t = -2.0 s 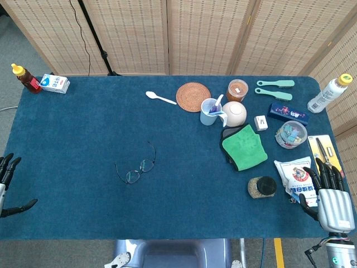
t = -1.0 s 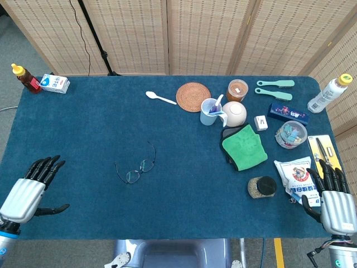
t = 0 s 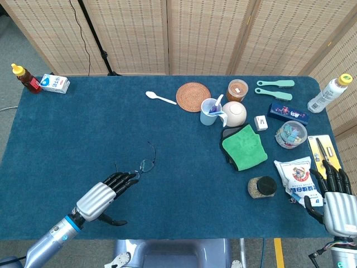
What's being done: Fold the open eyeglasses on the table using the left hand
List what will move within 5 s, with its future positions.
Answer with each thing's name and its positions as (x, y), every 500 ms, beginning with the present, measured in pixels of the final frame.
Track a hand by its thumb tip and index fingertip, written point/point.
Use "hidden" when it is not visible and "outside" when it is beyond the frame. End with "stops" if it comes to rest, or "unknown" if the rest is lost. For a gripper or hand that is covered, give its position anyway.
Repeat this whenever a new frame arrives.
thin black-framed eyeglasses: (138, 169) (138, 169) (134, 164) (129, 160) (129, 160) (129, 160) (131, 159) (134, 158) (139, 154) (142, 155) (143, 154)
left robot hand: (127, 222)/(139, 180) (134, 218)/(145, 178) (129, 200)/(134, 162) (121, 190)/(123, 153) (107, 186)/(115, 149) (102, 180)/(114, 146) (110, 175)/(123, 142) (118, 173)/(132, 139) (131, 175)/(147, 141) (139, 177)/(158, 145) (141, 176)/(161, 146)
right robot hand: (306, 196)/(310, 169) (307, 196)/(310, 170) (306, 196)/(309, 169) (307, 196)/(310, 169) (307, 196)/(311, 169) (309, 196)/(313, 170) (313, 197)/(317, 170) (316, 198)/(321, 171) (320, 198)/(326, 171) (322, 199)/(329, 172) (325, 200)/(332, 173)

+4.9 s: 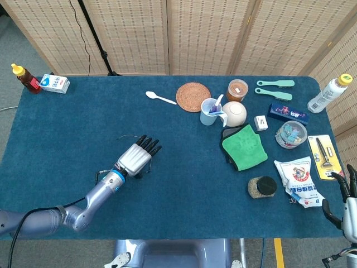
thin black-framed eyeglasses: (143, 155) (142, 154) (139, 155) (139, 159) (139, 162) (140, 163) (141, 162) (141, 162) (141, 163) (146, 166) (156, 173)
left robot hand: (141, 176)/(162, 146) (140, 175)/(158, 147) (137, 174)/(152, 153) (139, 175)/(154, 156) (139, 175)/(158, 152) (129, 173)/(148, 141) (114, 173)/(131, 140) (109, 178)/(127, 146) (113, 185)/(132, 154) (119, 197)/(140, 166) (120, 198)/(146, 168)
right robot hand: (325, 199)/(331, 173) (326, 200)/(332, 175) (325, 201)/(332, 175) (325, 201)/(332, 175) (325, 202)/(332, 176) (323, 201)/(330, 175) (319, 200)/(325, 174) (318, 200)/(324, 174) (318, 200)/(324, 174) (320, 201)/(327, 175) (324, 203)/(331, 176)

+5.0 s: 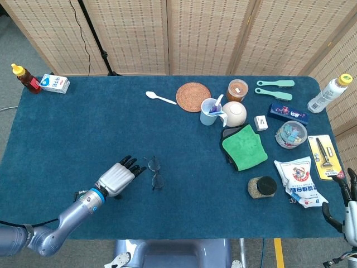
thin black-framed eyeglasses: (156, 173) (157, 173) (157, 173) (158, 172) (162, 173) (165, 174) (164, 173) (163, 173) stops
left robot hand: (120, 198)/(146, 168) (122, 195)/(149, 165) (142, 205)/(161, 170) (159, 208)/(172, 172) (165, 208)/(177, 172) (169, 208)/(180, 172) (172, 204)/(179, 173) (173, 201)/(177, 173) (171, 196)/(176, 168) (151, 194)/(160, 157) (107, 190)/(106, 148)
right robot hand: (324, 203)/(331, 176) (324, 203)/(331, 177) (326, 203)/(333, 178) (328, 204)/(336, 178) (328, 204)/(336, 178) (330, 204)/(338, 178) (332, 205)/(341, 179) (332, 204)/(341, 178) (333, 204)/(341, 178) (329, 200)/(336, 175) (319, 197)/(324, 171)

